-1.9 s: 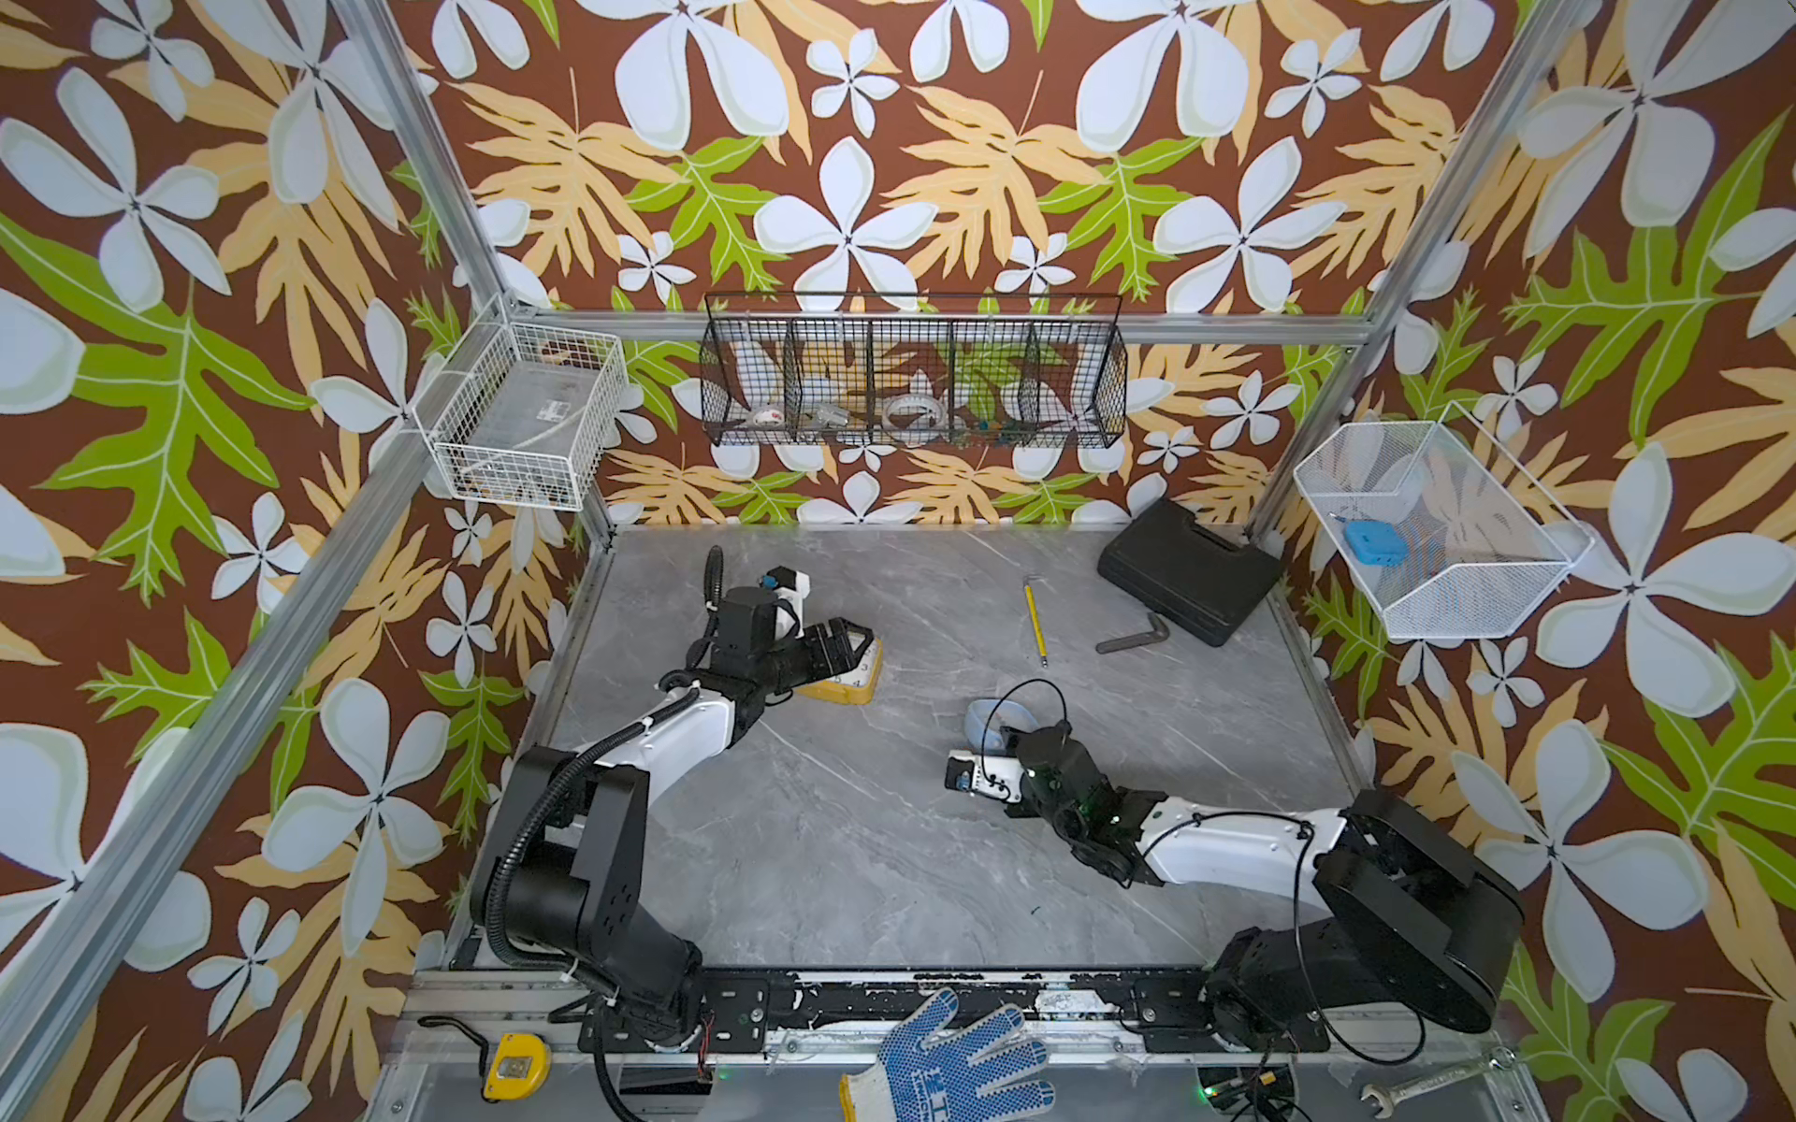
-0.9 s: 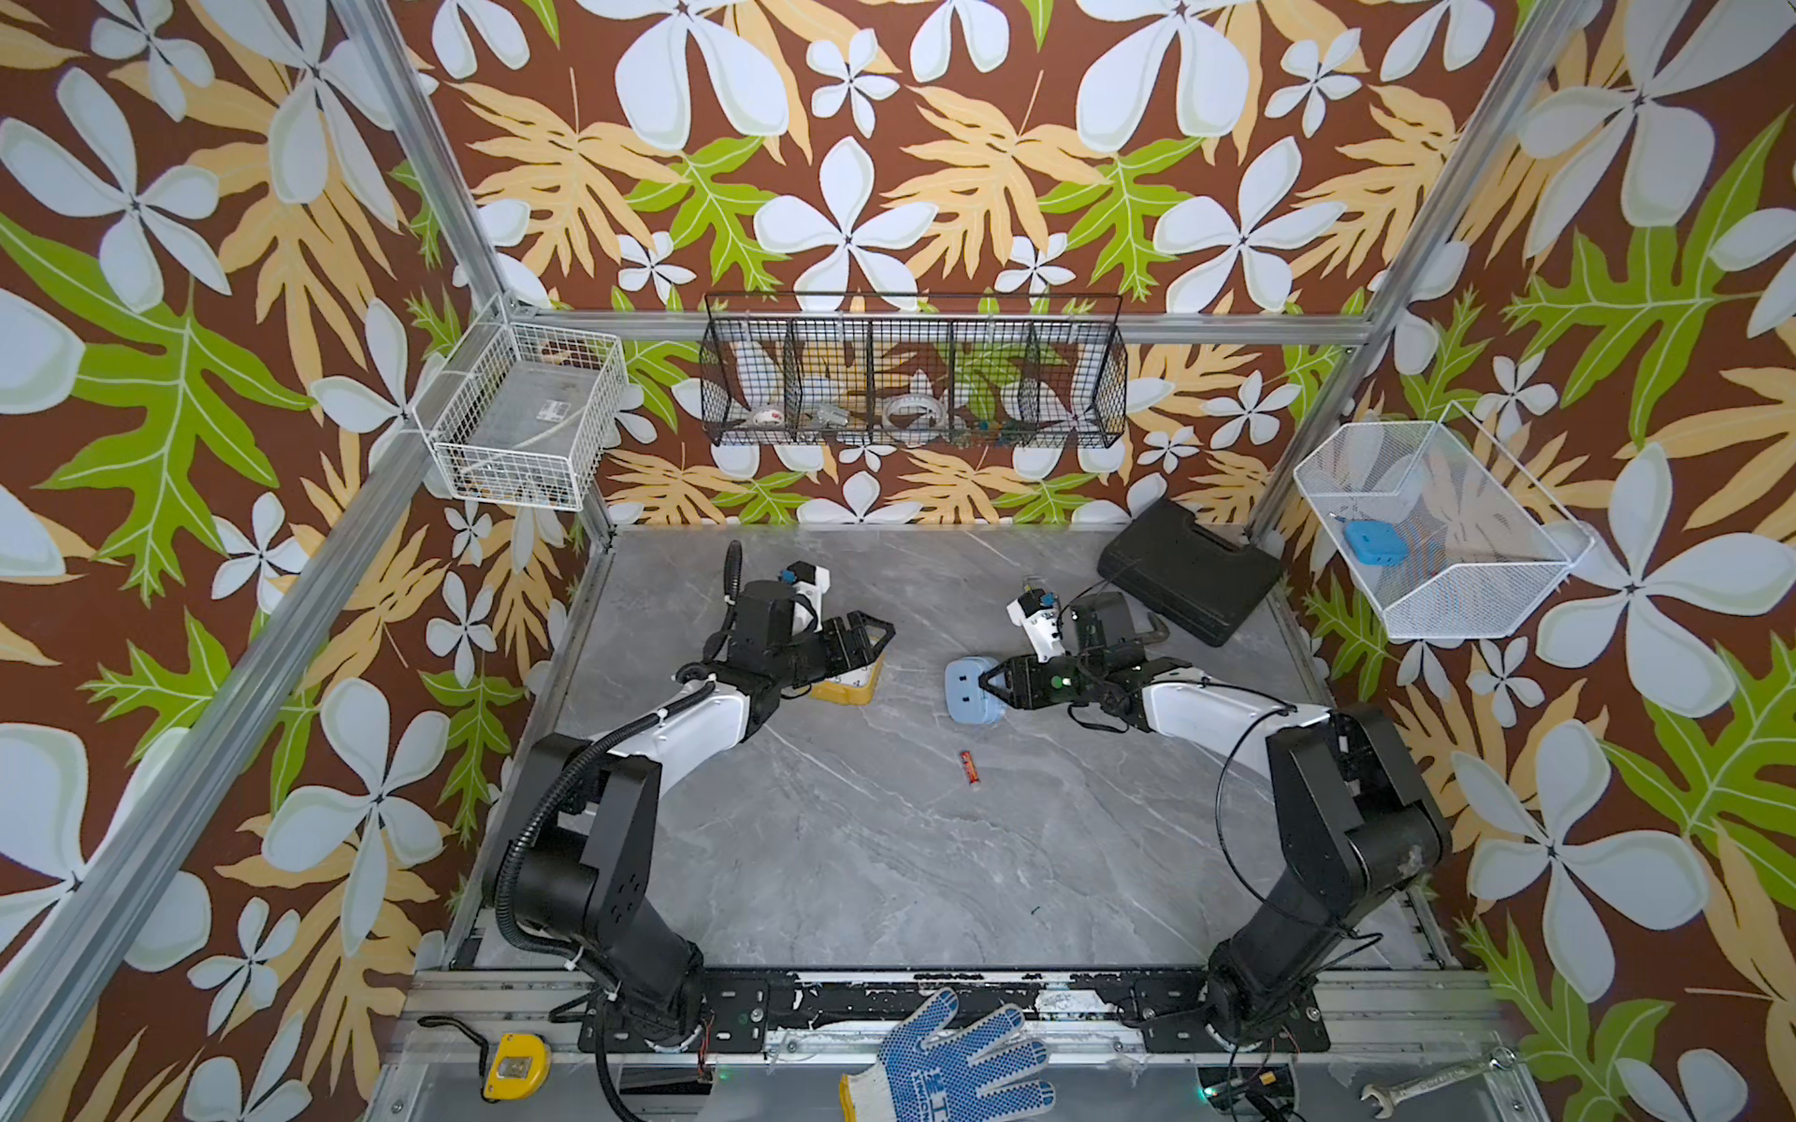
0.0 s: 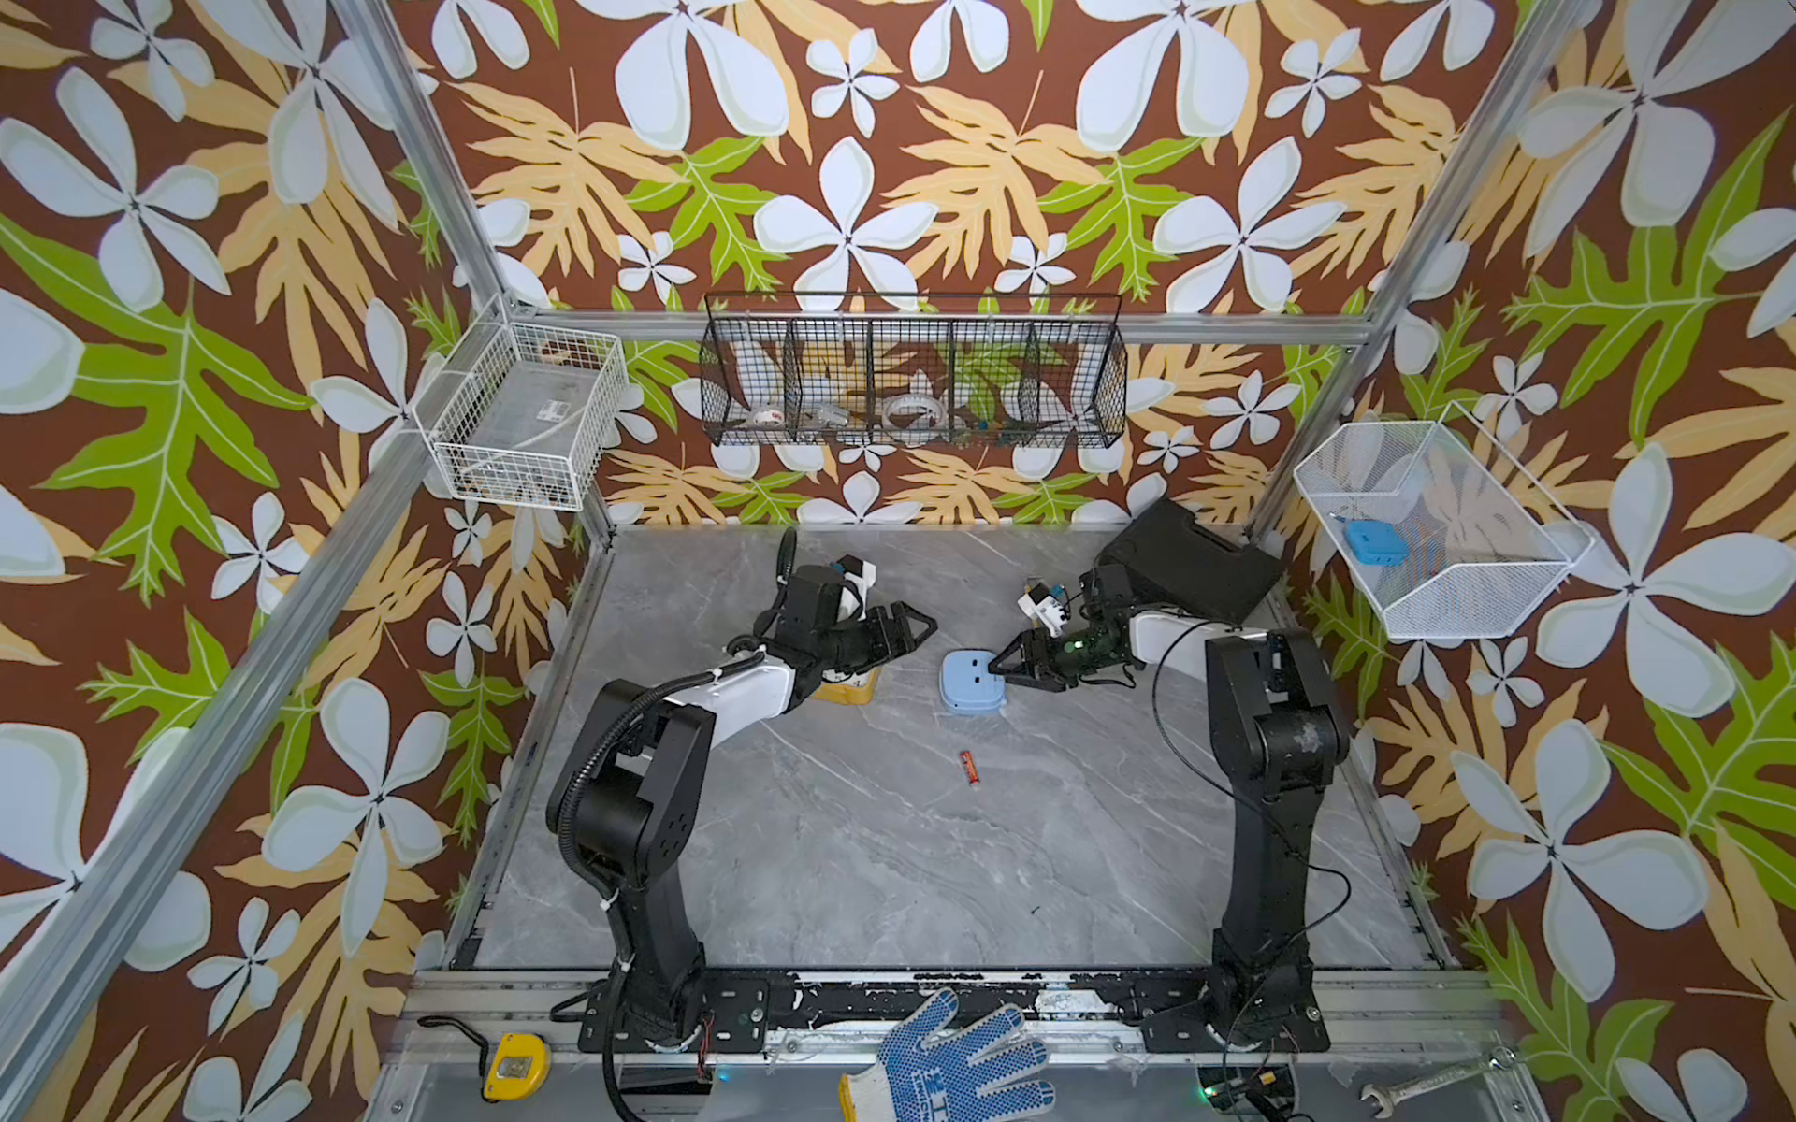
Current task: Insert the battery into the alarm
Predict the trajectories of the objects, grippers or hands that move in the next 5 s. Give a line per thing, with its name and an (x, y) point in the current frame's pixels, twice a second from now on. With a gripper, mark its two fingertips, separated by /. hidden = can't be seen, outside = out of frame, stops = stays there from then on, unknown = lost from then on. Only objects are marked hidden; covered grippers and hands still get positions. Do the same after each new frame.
robot's left gripper: (900, 642)/(935, 626) (914, 655)/(944, 633) (920, 667)/(942, 646) (933, 678)/(953, 657) (940, 683)/(958, 665) stops
robot's right gripper: (990, 669)/(1007, 678) (992, 639)/(1020, 643) (980, 659)/(1007, 660) (983, 668)/(1005, 669) (978, 670)/(997, 671) (975, 665)/(992, 665) (981, 667)/(987, 667) (987, 667)/(989, 667) (995, 674)/(997, 674) (1012, 672)/(1014, 672) (999, 679)/(1011, 680)

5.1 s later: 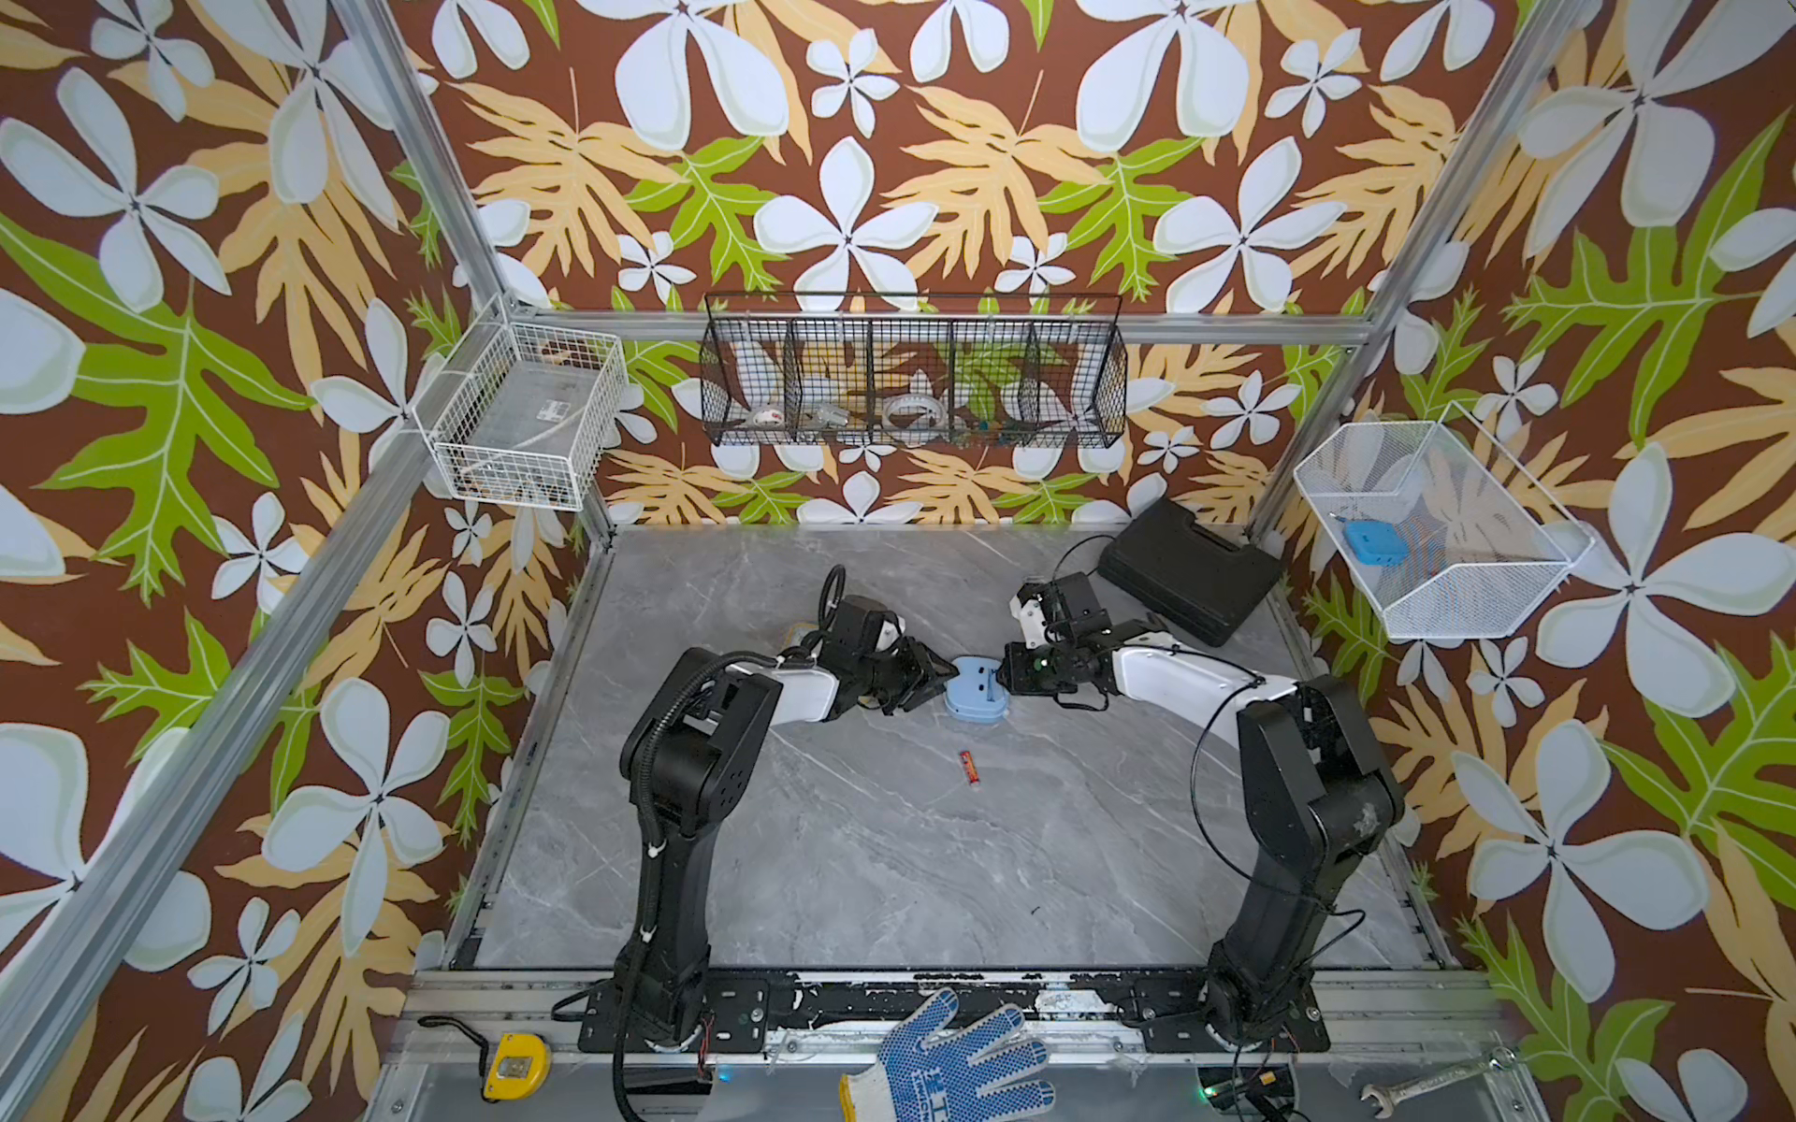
small light blue battery cover: (999, 682) (1001, 680) (1021, 686) (1052, 699) (1055, 712) (1055, 712) hidden hidden hidden hidden hidden
robot's left gripper: (944, 687)/(957, 672) (945, 687)/(957, 673) (945, 687)/(957, 673) (948, 685)/(958, 670) (945, 668)/(957, 653) (929, 647)/(945, 634) (889, 638)/(905, 625) (886, 651)/(902, 639) stops
robot's right gripper: (997, 677)/(1010, 678) (999, 681)/(1005, 682) (1007, 678)/(1009, 678) (1066, 694)/(1068, 694) (1063, 704)/(1068, 706) (1045, 668)/(1071, 671) (939, 739)/(959, 729) (951, 762)/(974, 751) (957, 767)/(982, 755) (960, 771)/(973, 765) (967, 754)/(975, 751)

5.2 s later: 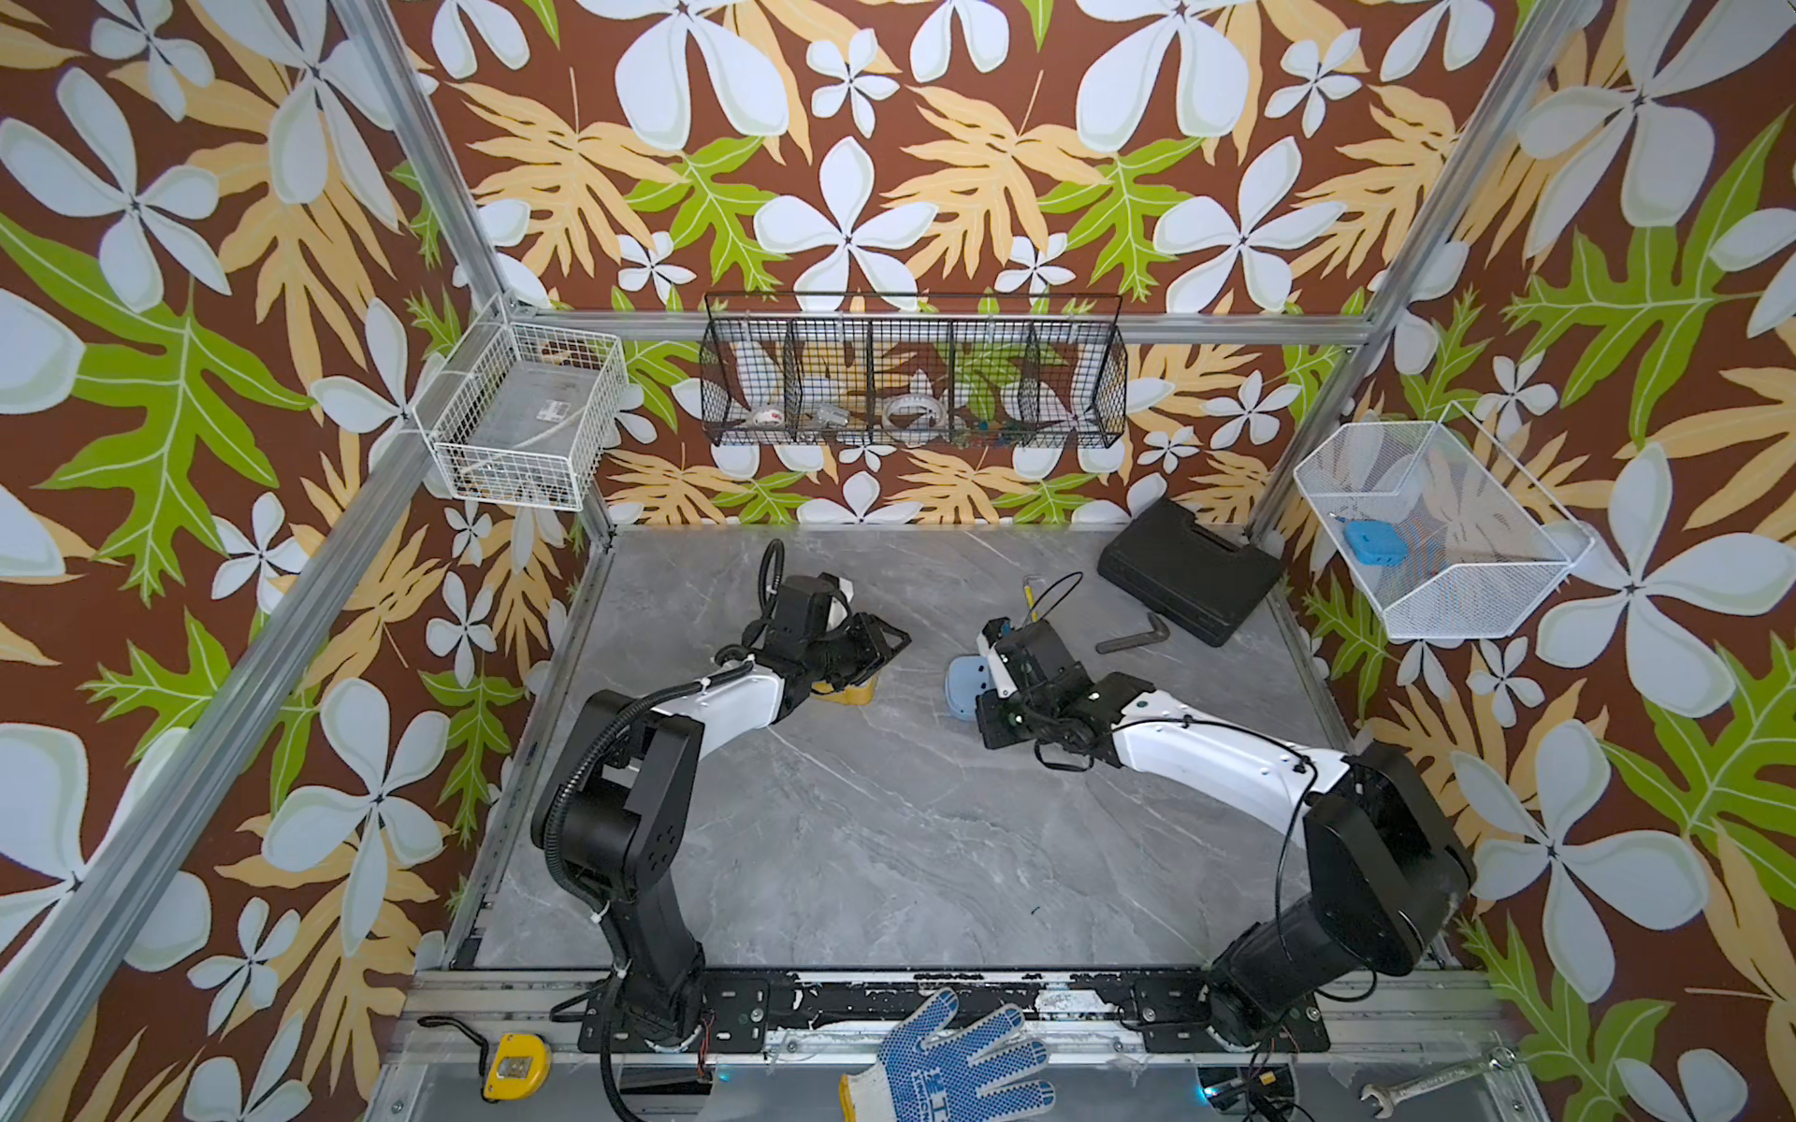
robot's left gripper: (894, 651)/(909, 639) (905, 646)/(920, 633) (903, 646)/(918, 634) (901, 648)/(916, 635) (901, 648)/(917, 635) (904, 644)/(920, 631) (909, 642)/(925, 630) (918, 647)/(936, 633) (924, 648)/(943, 634) (916, 672)/(939, 651) (924, 692)/(943, 662)
robot's right gripper: (980, 713)/(988, 711) (1000, 656)/(1008, 655) (996, 656)/(1003, 655) (991, 656)/(998, 656) (995, 670)/(1002, 670) (992, 680)/(1013, 678) (990, 667)/(1029, 665) (984, 706)/(1022, 699) (968, 730)/(1002, 721) (943, 694)/(973, 676) (971, 669)/(1009, 658)

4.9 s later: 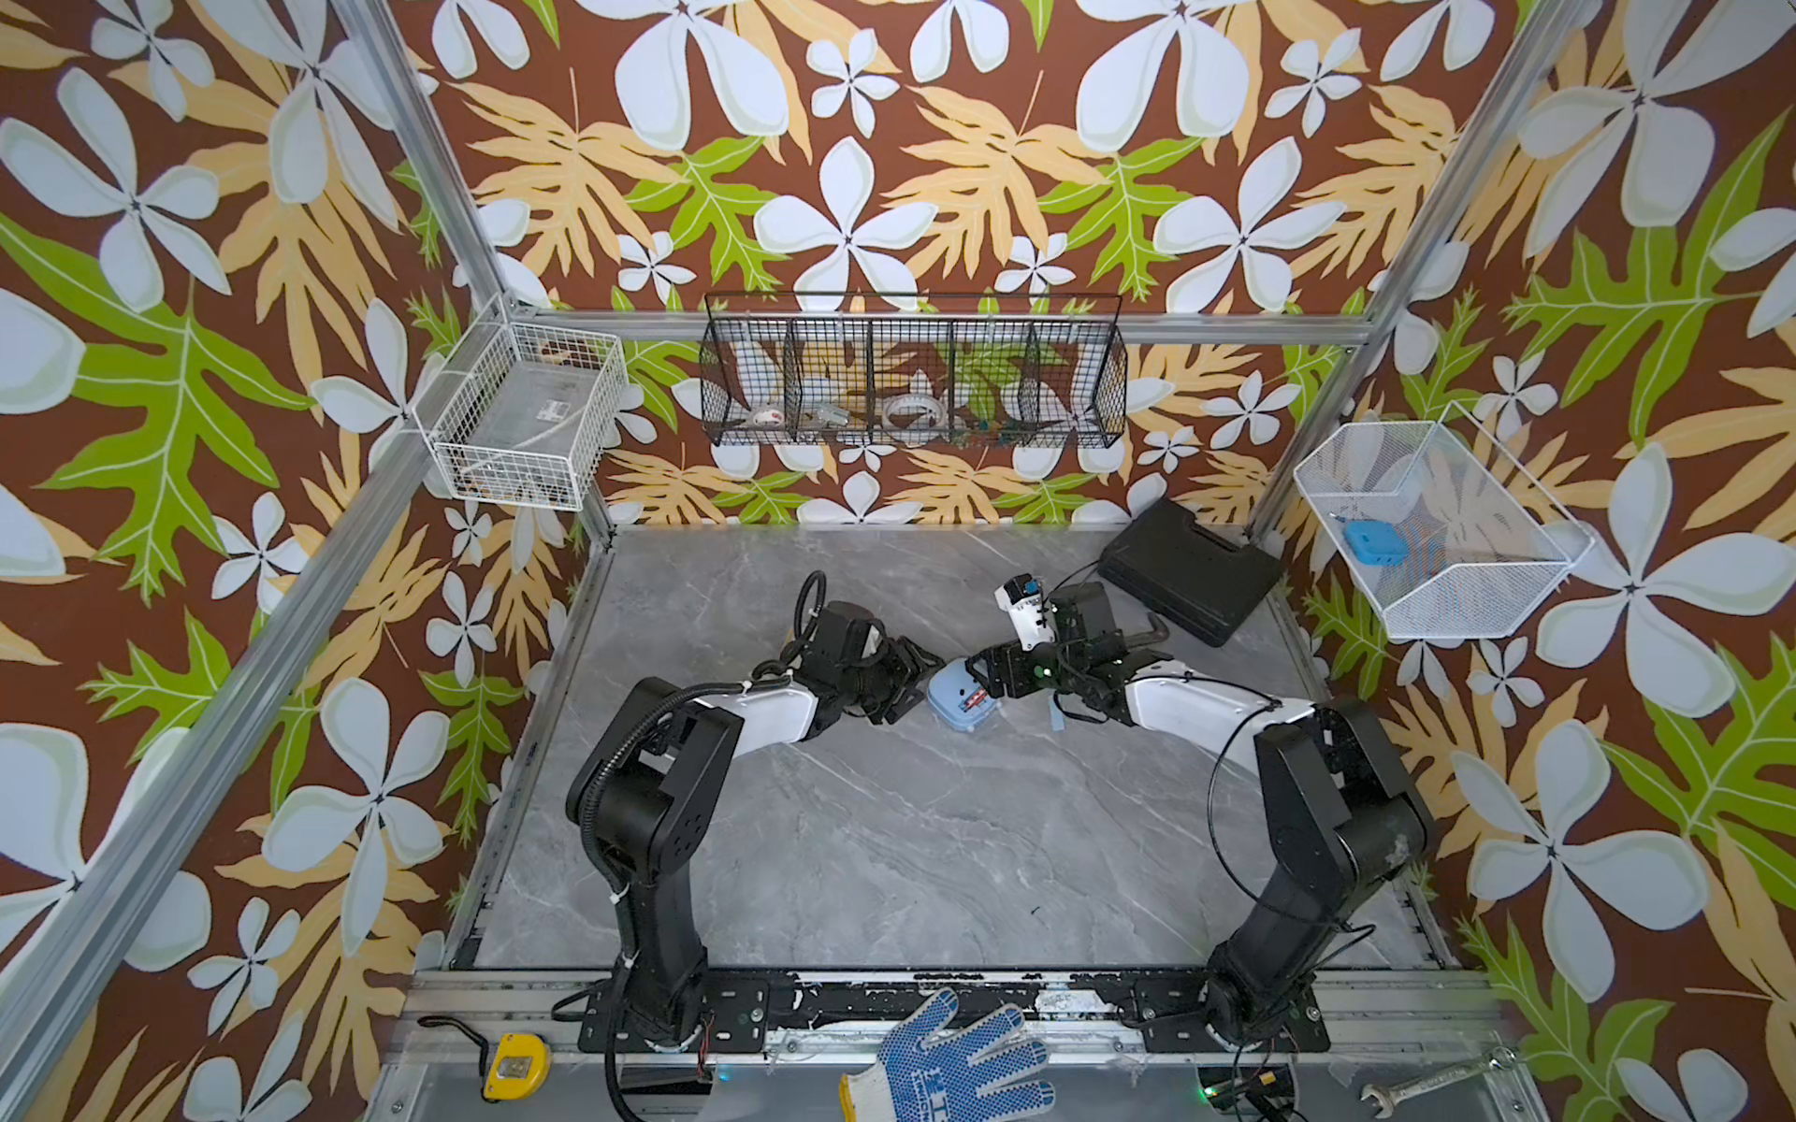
robot's right gripper: (968, 665)/(1006, 653) (969, 691)/(1002, 687) (972, 704)/(1002, 702) (973, 680)/(996, 674) (978, 687)/(992, 683) (976, 690)/(980, 688) (965, 693)/(968, 692) (963, 682)/(967, 681) (964, 662)/(969, 660) (967, 668)/(970, 667) (965, 676)/(967, 676)

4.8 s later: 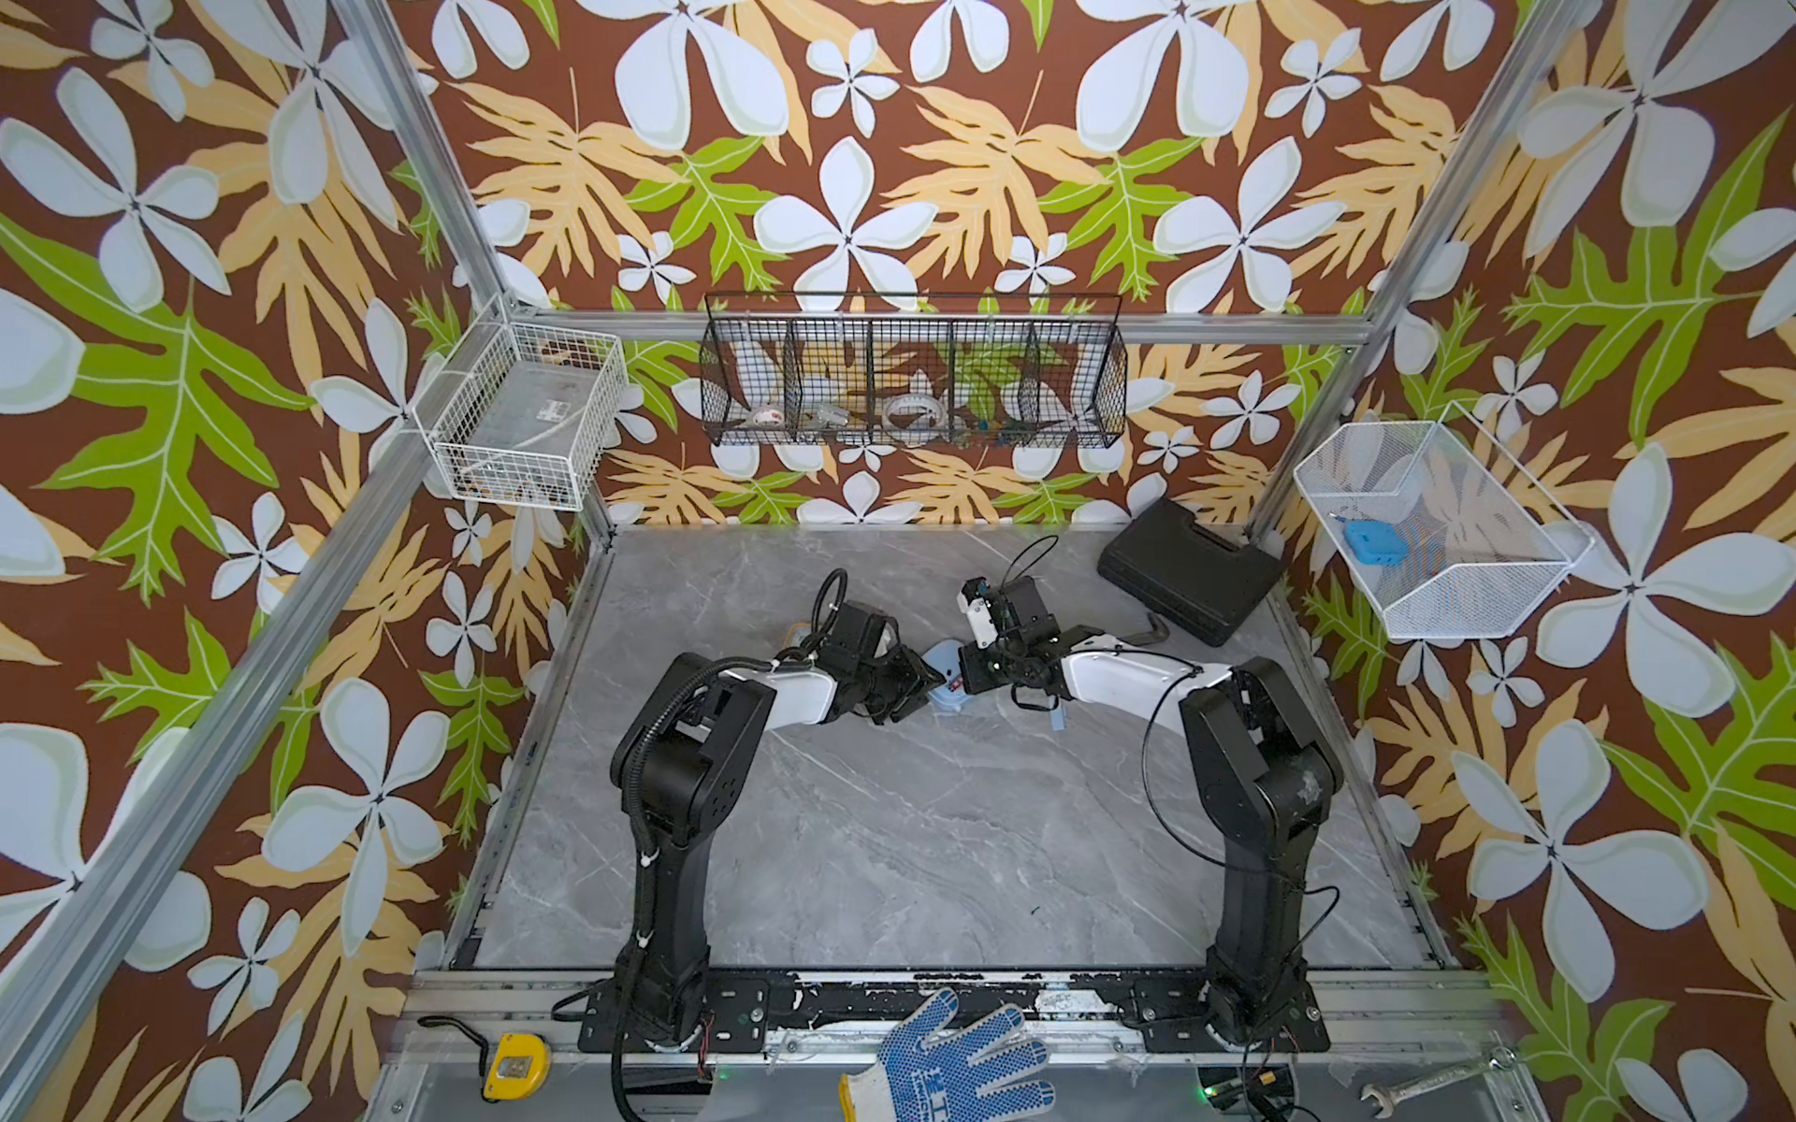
robot's left gripper: (928, 699)/(944, 681) (928, 700)/(943, 682) (928, 700)/(944, 682) (928, 700)/(944, 682) (928, 700)/(944, 682) (928, 699)/(944, 681) (929, 700)/(944, 682) (929, 700)/(944, 682) (927, 699)/(942, 680) (925, 659)/(943, 642) (926, 613)/(952, 604)
robot's right gripper: (967, 672)/(969, 671) (963, 683)/(965, 683) (962, 668)/(974, 665) (978, 676)/(993, 672) (978, 684)/(992, 680) (975, 670)/(991, 666) (968, 682)/(979, 679) (965, 680)/(971, 678) (960, 671)/(963, 670) (951, 639)/(973, 633) (972, 702)/(991, 696)

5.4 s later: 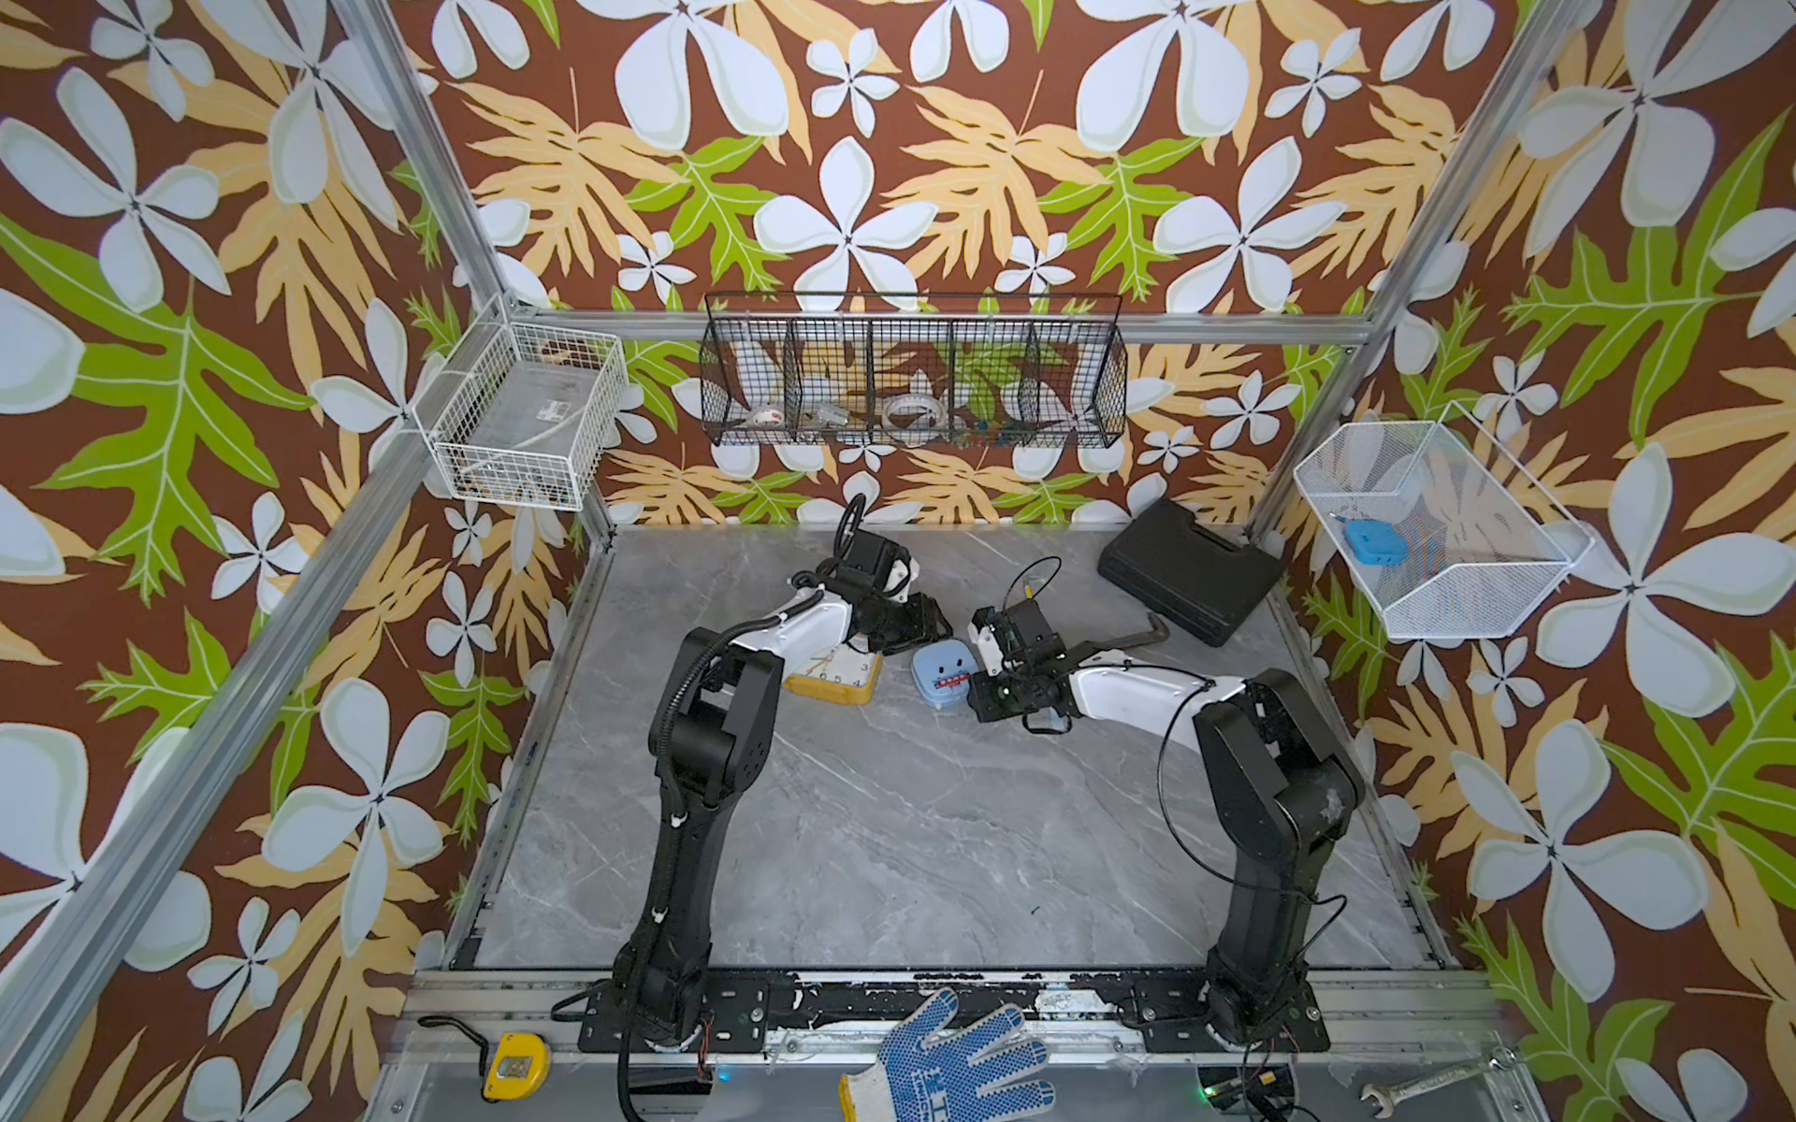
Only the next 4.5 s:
small light blue battery cover: (1055, 712) (1055, 712) (1055, 712) (1055, 712) (1055, 712) (1055, 712) (1055, 712) (1038, 691) (1016, 664) (1003, 649)
robot's left gripper: (926, 641)/(953, 633) (922, 655)/(948, 647) (925, 683)/(949, 671) (924, 656)/(948, 644) stops
robot's right gripper: (970, 701)/(988, 696) (977, 680)/(995, 677) (981, 667)/(1001, 663) (1047, 676)/(1064, 675) (1063, 716)/(1076, 718) (1060, 710)/(1072, 712) (1057, 711)/(1064, 712) (1062, 715)/(1063, 715) (1034, 666)/(1035, 667) (1007, 643)/(1009, 643)

